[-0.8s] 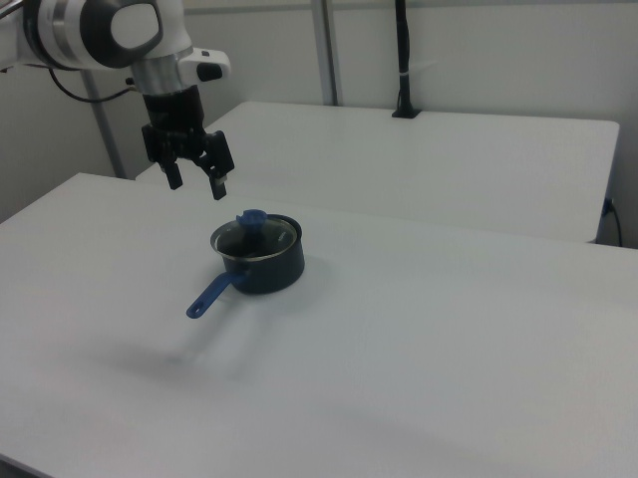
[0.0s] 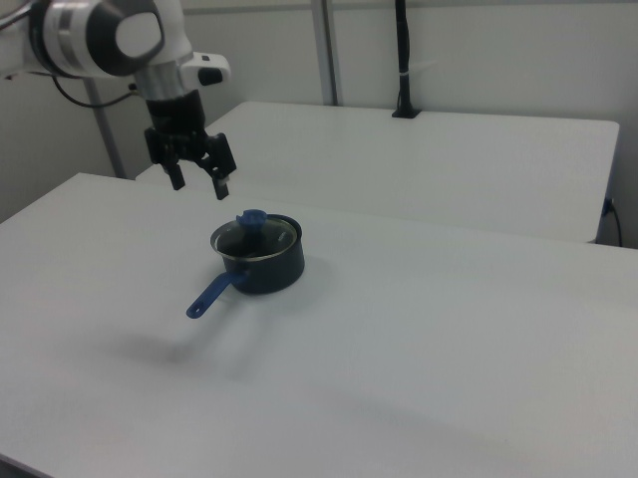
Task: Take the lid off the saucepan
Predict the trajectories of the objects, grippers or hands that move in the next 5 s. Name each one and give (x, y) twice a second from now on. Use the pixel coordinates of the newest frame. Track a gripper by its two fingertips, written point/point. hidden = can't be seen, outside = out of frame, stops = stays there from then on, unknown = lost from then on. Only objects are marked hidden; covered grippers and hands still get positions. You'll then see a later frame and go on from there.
glass lid with blue knob: (253, 236) (253, 236) (253, 236) (253, 236) (253, 235) (253, 232) (255, 226) (257, 220) (292, 248) (298, 282) (289, 318)
gripper: (223, 197)/(183, 188) (261, 203)/(226, 192) (264, 219)/(231, 207) (264, 226)/(233, 214) (262, 225)/(235, 214) (267, 227)/(240, 217) (267, 226)/(246, 219) (270, 212)/(249, 205) (306, 222)/(281, 218) (325, 300)/(297, 297) (297, 326)/(271, 322)

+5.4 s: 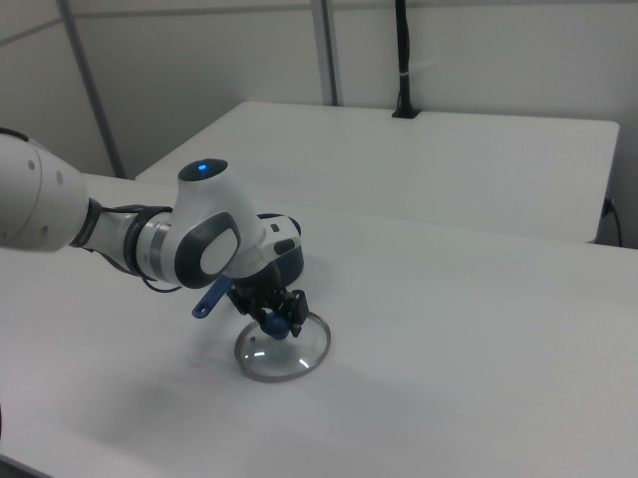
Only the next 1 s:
gripper: (298, 333)/(271, 328) (317, 302)/(275, 295) (267, 224)/(225, 220)

